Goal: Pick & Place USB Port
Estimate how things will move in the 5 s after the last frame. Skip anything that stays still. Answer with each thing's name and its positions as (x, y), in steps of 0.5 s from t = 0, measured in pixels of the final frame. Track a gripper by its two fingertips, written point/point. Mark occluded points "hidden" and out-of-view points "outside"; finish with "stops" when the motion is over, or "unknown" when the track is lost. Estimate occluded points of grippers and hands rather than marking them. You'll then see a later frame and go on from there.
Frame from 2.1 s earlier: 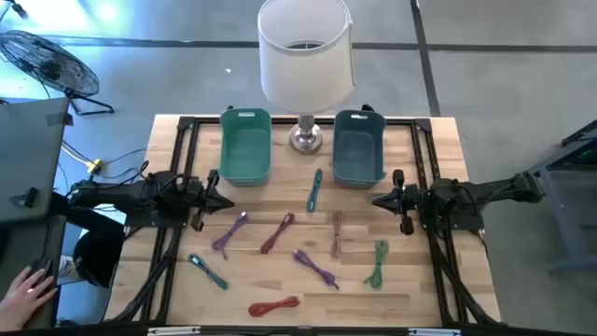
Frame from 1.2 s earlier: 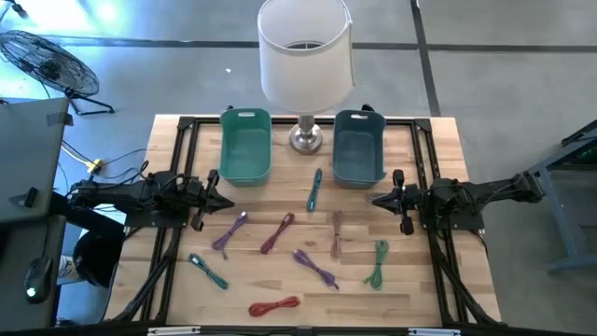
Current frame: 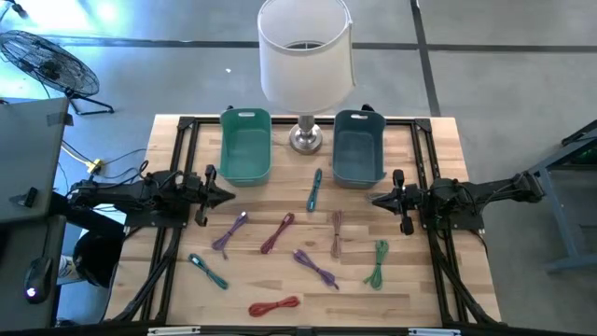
robot's right gripper: (372, 203)/(372, 203) (374, 194)/(374, 194) (375, 199)/(375, 198) (377, 199)/(376, 191) (390, 178)/(392, 169) (401, 193)/(405, 176) (409, 195)/(411, 178) (403, 202)/(404, 186) (395, 202)/(397, 187) (392, 206)/(394, 192) (392, 207)/(395, 192)

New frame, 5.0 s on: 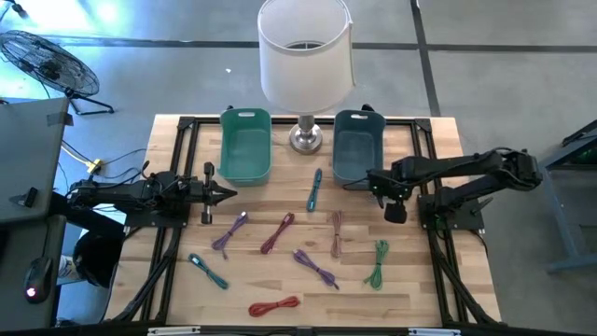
robot's right gripper: (393, 208)/(395, 193) (390, 204)/(394, 190) (385, 203)/(392, 190) (386, 205)/(391, 192) (384, 201)/(390, 187) (382, 203)/(389, 190) (384, 208)/(389, 194) (382, 204)/(387, 190) (389, 210)/(393, 195) (377, 196)/(384, 182) (375, 181)/(384, 168)

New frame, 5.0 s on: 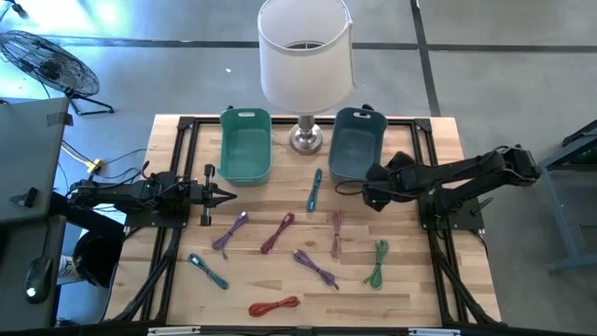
robot's right gripper: (375, 180)/(384, 167) (381, 174)/(391, 161) (389, 164)/(402, 153) (384, 161)/(397, 151) (389, 162)/(403, 153) (378, 165)/(391, 156) (386, 170)/(398, 160) (392, 195)/(401, 183) (390, 205)/(395, 191) (392, 208)/(396, 194) (386, 203)/(388, 188)

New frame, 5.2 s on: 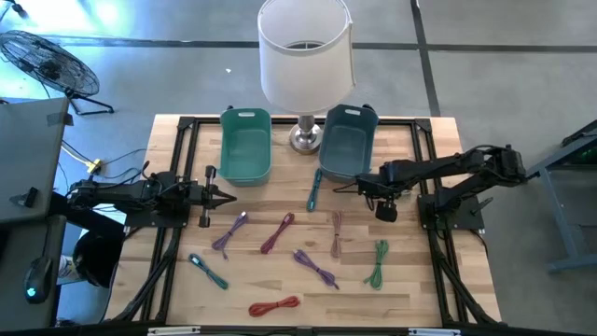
grey USB cable: (388, 195) (388, 195) (388, 195) (388, 195) (389, 195) (390, 199) hidden hidden (373, 171) hidden hidden
robot's right gripper: (385, 202)/(387, 187) (385, 202)/(386, 187) (385, 202)/(387, 187) (384, 203)/(386, 189) (385, 207)/(387, 192) (384, 204)/(385, 202) (385, 207)/(385, 206) (368, 206)/(368, 206) (346, 148)/(346, 148) (347, 132)/(353, 127) (325, 159)/(330, 142)

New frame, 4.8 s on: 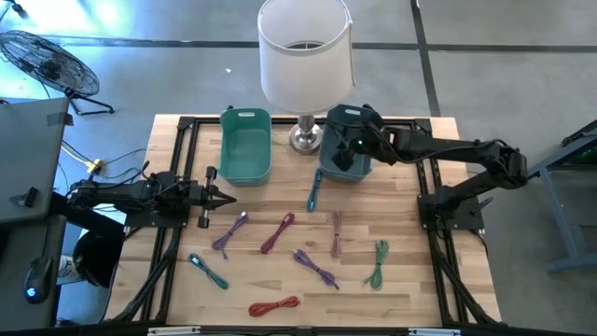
green USB cable: (378, 265) (378, 265) (378, 265) (378, 265) (378, 265) (378, 265) (378, 265) (379, 264) (359, 255) (340, 246) (307, 239)
robot's left gripper: (237, 202)/(237, 202) (237, 201)/(237, 201) (236, 204)/(236, 204) (236, 204)/(236, 204) (230, 200)/(230, 200) (233, 197)/(233, 197) (257, 222)/(257, 223) (262, 224)/(262, 224) (267, 203)/(267, 204) (268, 192)/(267, 202) (265, 201)/(262, 215)
robot's right gripper: (334, 141)/(344, 129) (321, 191)/(321, 173) (335, 233)/(331, 215) (367, 257)/(359, 240) (385, 266)/(373, 252) (390, 274)/(377, 261) (390, 271)/(376, 260) (385, 265)/(379, 258) (370, 240)/(370, 239) (338, 241)/(338, 241) (300, 231)/(300, 230)

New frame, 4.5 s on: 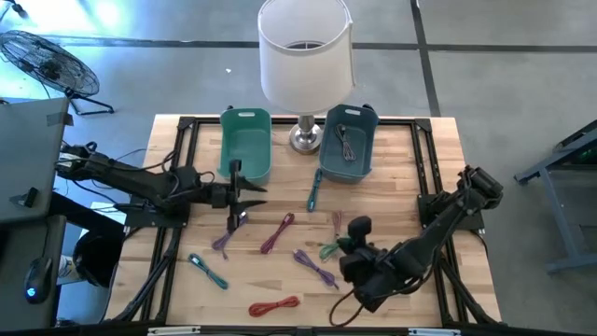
green USB cable: (340, 246) (307, 239) (280, 229) (272, 217) (267, 217) (264, 214) (264, 213) (264, 210) (254, 190) (238, 153) (241, 148)
robot's left gripper: (268, 192)/(267, 202) (265, 201)/(262, 215) (267, 201)/(264, 215) (266, 207)/(262, 221) (267, 206)/(264, 219) (267, 209)/(263, 222) (270, 212)/(265, 226) (275, 219)/(274, 220) (264, 188)/(264, 188) (246, 147)/(246, 148) (248, 143)/(248, 143)
robot's right gripper: (338, 241)/(338, 241) (300, 231)/(300, 230) (280, 224)/(280, 224) (271, 211)/(271, 211) (266, 216)/(266, 215) (263, 211)/(263, 210) (264, 208)/(263, 207) (265, 212)/(264, 209) (274, 213)/(273, 204) (284, 216)/(284, 209) (287, 217)/(288, 212)

